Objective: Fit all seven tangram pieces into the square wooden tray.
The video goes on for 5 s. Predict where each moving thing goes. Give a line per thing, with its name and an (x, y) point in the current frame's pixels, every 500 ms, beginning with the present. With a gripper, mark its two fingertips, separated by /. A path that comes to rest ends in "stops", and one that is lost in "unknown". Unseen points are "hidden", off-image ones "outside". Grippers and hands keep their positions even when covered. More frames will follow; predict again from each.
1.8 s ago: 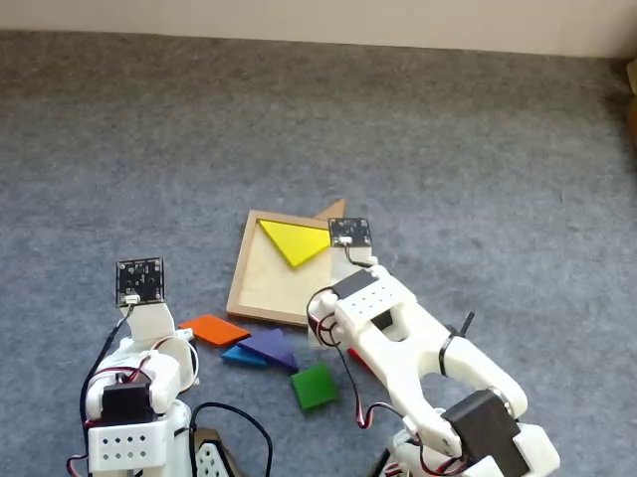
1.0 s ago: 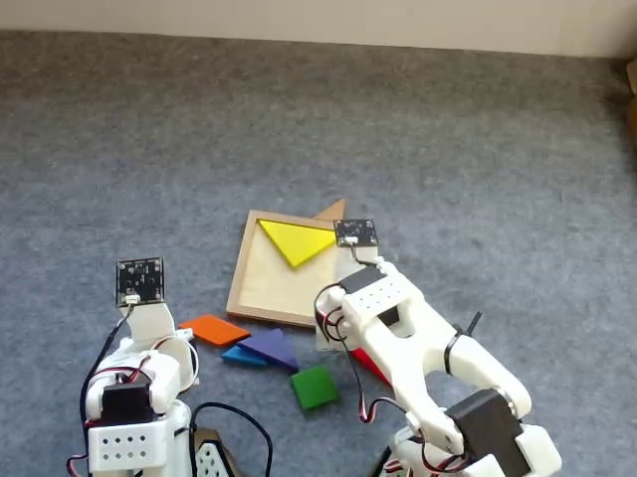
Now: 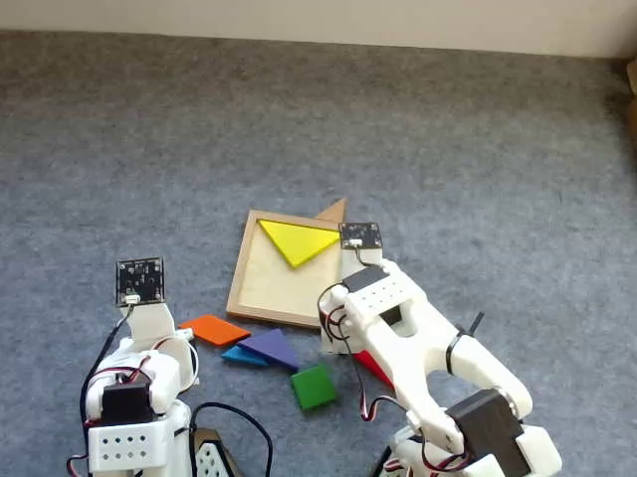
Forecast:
red large triangle: (386, 358) (387, 359) (389, 359) (387, 341) (378, 298) (389, 245) (390, 248) stops
right gripper: (381, 340)/(352, 343) (382, 341)/(357, 344) (380, 339)/(363, 342) (377, 320)/(362, 324) (363, 282)/(346, 286) (362, 249)/(334, 252) (382, 241)/(351, 235) (398, 236)/(364, 224) (406, 233)/(371, 217) (410, 235)/(374, 216) (412, 246)/(377, 227)

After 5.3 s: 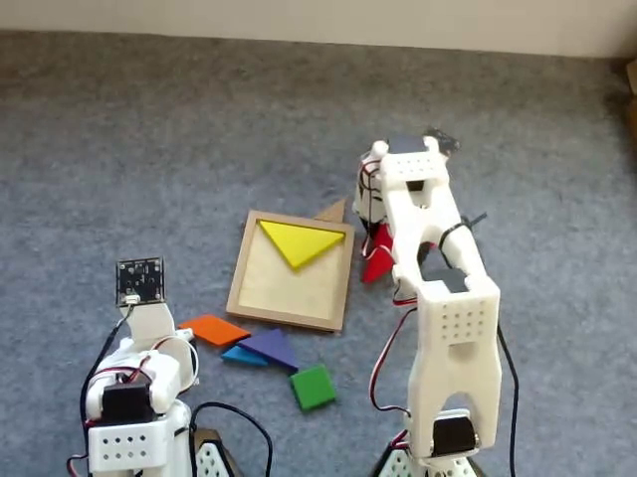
red large triangle: (394, 250) (399, 247) (399, 247) (371, 258) (344, 268) (327, 277) (322, 279) (317, 278) (314, 276) (318, 274) (322, 273)
right gripper: (413, 253)/(378, 234) (409, 252)/(384, 238) (402, 250)/(388, 241) (375, 260)/(360, 255) (348, 269)/(333, 270) (332, 276)/(313, 282) (326, 278)/(300, 287) (319, 267)/(290, 276) (317, 253)/(289, 261) (326, 259)/(299, 267) (341, 263)/(315, 270)

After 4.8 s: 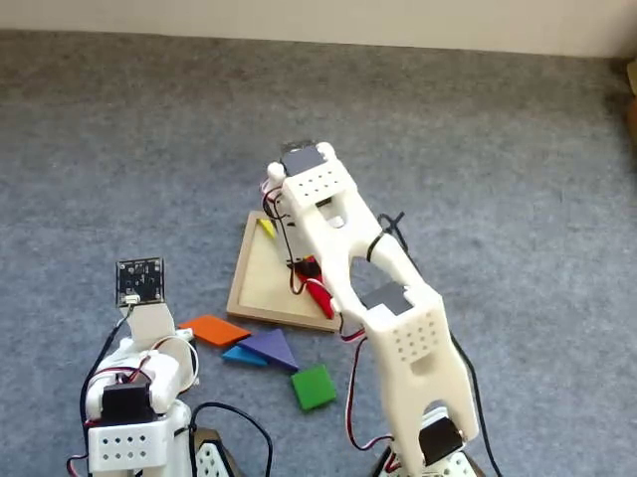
right gripper: (334, 263)/(310, 270) (350, 263)/(324, 269) (365, 262)/(339, 268) (358, 311)/(330, 320) (340, 358)/(309, 374) (335, 368)/(304, 386) (343, 360)/(313, 378) (350, 351)/(321, 370) (305, 289)/(276, 308) (304, 284)/(275, 302) (305, 282)/(277, 301)

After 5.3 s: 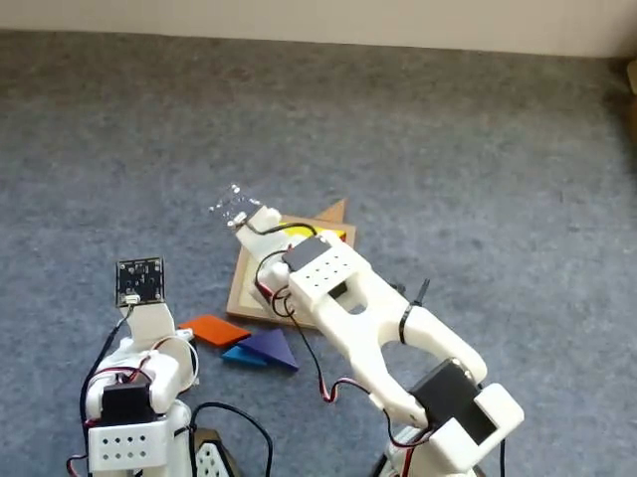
red large triangle: (323, 272) (323, 272) (323, 272) (323, 276) (322, 284) (320, 293) (320, 298) stops
green square: hidden (290, 286) (290, 286) (288, 288) (284, 294) (280, 299) stops
tan small triangle: (333, 214) (333, 214) hidden hidden hidden hidden (393, 275) (395, 299) (398, 323) (399, 338) (399, 338)
square wooden tray: (292, 270) (292, 270) (292, 270) (292, 273) (292, 278) (292, 284) stops
right gripper: (307, 281)/(278, 301) (333, 244)/(303, 263) (351, 220)/(320, 231) (360, 222)/(330, 228) (379, 234)/(353, 239) (399, 245)/(376, 251) (408, 258)/(387, 265) (402, 271)/(378, 286) (396, 284)/(369, 306) (399, 298)/(371, 323) (415, 314)/(389, 337)

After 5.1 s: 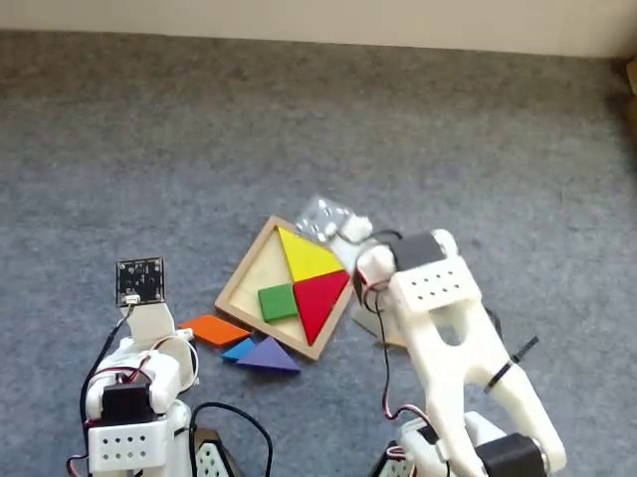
right gripper: (418, 317)/(392, 340) (417, 327)/(397, 351) (419, 331)/(401, 354) (414, 331)/(395, 353) (405, 335)/(391, 356) (402, 337)/(390, 355) (399, 339)/(389, 355) (399, 340)/(390, 355) (395, 335)/(386, 350) (352, 323)/(343, 338) (314, 314)/(305, 329)

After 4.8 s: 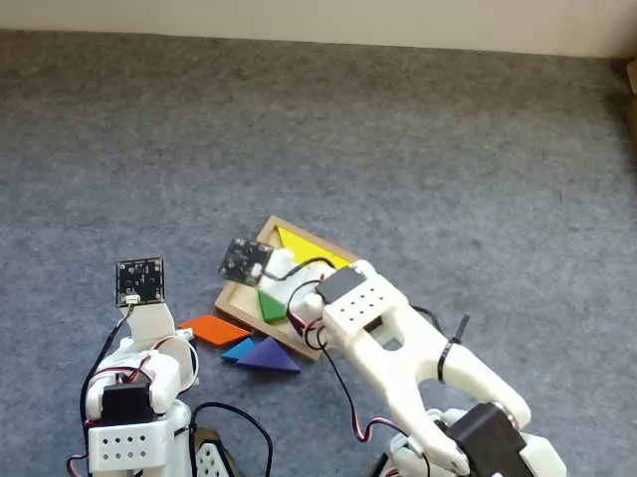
left gripper: (171, 336)/(159, 336) (171, 336)/(159, 336) (171, 336)/(159, 336) (171, 336)/(159, 336) (171, 336)/(159, 336) (171, 336)/(159, 336) (171, 336)/(159, 336) (171, 336)/(159, 336) (169, 328)/(158, 327) (162, 309)/(151, 305) (153, 292)/(143, 286)
right gripper: (320, 316)/(312, 331) (304, 317)/(295, 332) (301, 316)/(291, 332) (303, 317)/(291, 335) (320, 313)/(305, 333) (381, 294)/(363, 311) (401, 304)/(384, 314) (403, 306)/(387, 313) (406, 313)/(391, 316) (408, 319)/(394, 320) (408, 319)/(394, 320)

